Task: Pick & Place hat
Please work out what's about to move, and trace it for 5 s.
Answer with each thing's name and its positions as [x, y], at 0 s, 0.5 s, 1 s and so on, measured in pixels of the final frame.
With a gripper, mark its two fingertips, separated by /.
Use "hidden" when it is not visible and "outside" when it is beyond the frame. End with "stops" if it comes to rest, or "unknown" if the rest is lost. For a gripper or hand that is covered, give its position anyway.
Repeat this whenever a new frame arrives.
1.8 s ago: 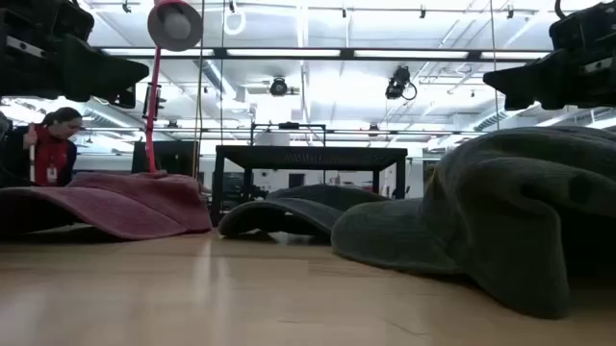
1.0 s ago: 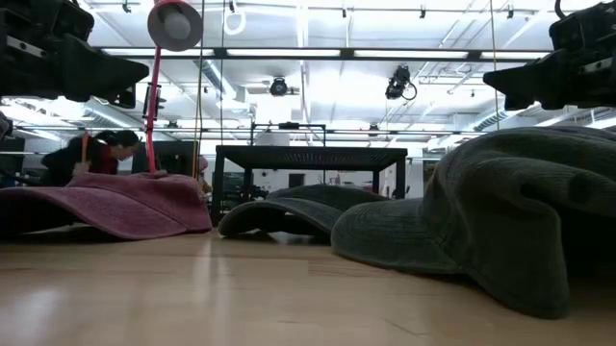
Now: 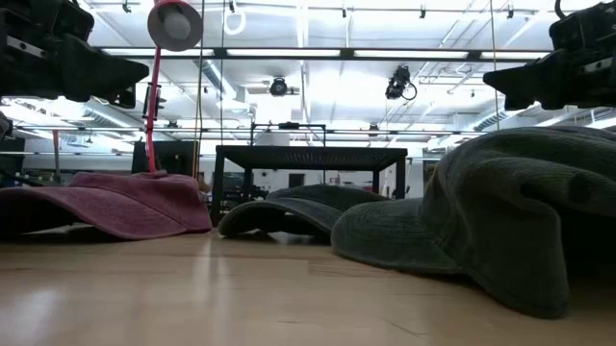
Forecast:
robot's right gripper: [486, 78]/[486, 78] [486, 78]/[486, 78] [486, 78]/[486, 78] [486, 78]/[486, 78] [486, 78]/[486, 78] [486, 78]/[486, 78] [486, 78]/[486, 78] [488, 61]/[488, 61] outside/[508, 0] outside outside

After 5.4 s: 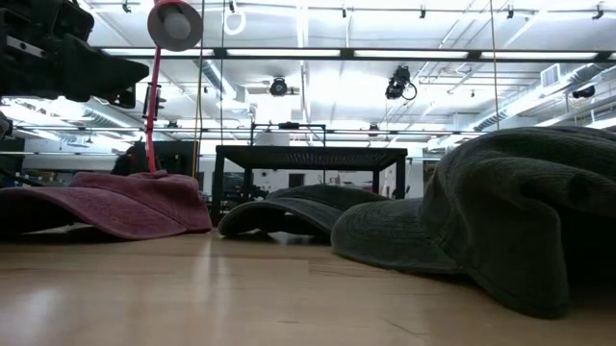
robot's right gripper: outside outside outside outside outside [493, 40]/[492, 40] [514, 94]/[509, 97] [528, 143]/[518, 147] [515, 163]/[503, 169] [516, 190]/[506, 195] [508, 187]/[503, 190]

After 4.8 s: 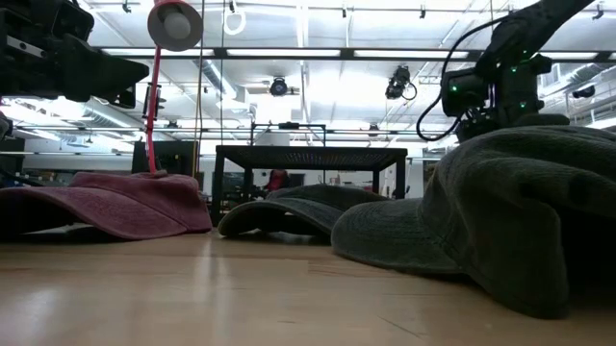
maroon baseball cap: hidden hidden hidden hidden hidden hidden hidden hidden hidden [479, 169] [472, 144]
robot's right gripper: [520, 197]/[509, 201] [511, 175]/[517, 184] [514, 200]/[530, 207] [511, 218]/[527, 225] [514, 226]/[527, 232] [521, 232]/[525, 233] [495, 209]/[498, 211] [481, 178]/[484, 180] [483, 147]/[485, 149] [480, 115]/[481, 118] [485, 86]/[486, 90]

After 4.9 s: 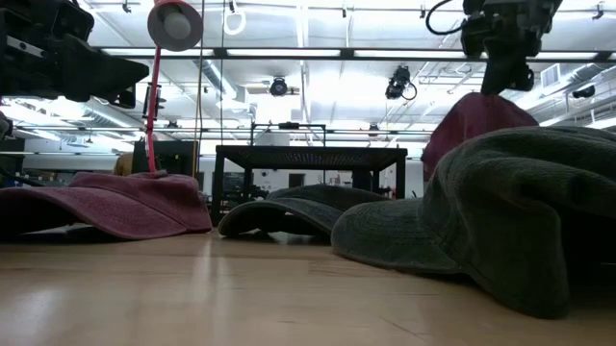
maroon baseball cap: [479, 151] [444, 118] [409, 85] [381, 73] [364, 92] [356, 106] [350, 118] [348, 126] [350, 131] [352, 136] [353, 138]
robot's right gripper: [483, 93]/[484, 96] [474, 38]/[474, 43] [432, 1]/[432, 5] [385, 20]/[385, 24] [364, 50]/[364, 52] [355, 63]/[356, 65] [348, 82]/[349, 84] [345, 97]/[346, 98] [345, 102]/[347, 104] [343, 99]/[349, 107] [344, 79]/[351, 88]

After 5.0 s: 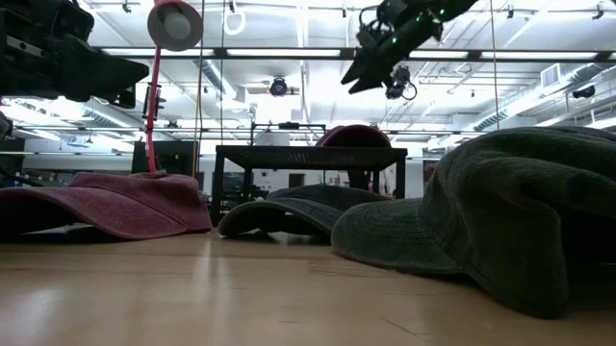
robot's right gripper: [344, 79]/[351, 88] [361, 39]/[362, 54] [409, 28]/[395, 51] [524, 23]/[484, 58] outside/[585, 128] outside outside outside outside outside outside

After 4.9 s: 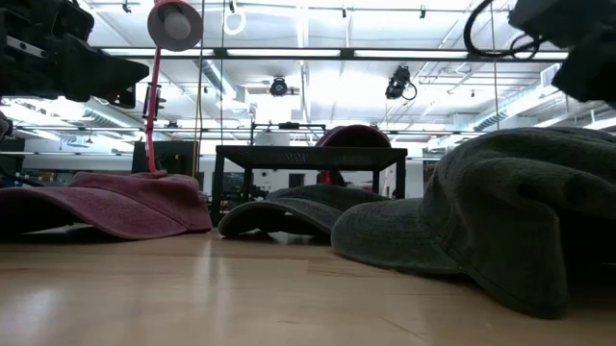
maroon baseball cap: hidden hidden hidden [582, 112] [537, 70] [463, 48] [391, 39] [362, 56] [354, 80] [353, 91] [351, 94]
dark green baseball cap: [500, 217] [495, 218] [490, 219] stops
robot's right gripper: outside outside outside outside [551, 8]/[551, 8] outside [402, 0]/[402, 0] [368, 17]/[368, 17] [362, 47]/[362, 47] [360, 51]/[360, 51] [358, 57]/[358, 57]

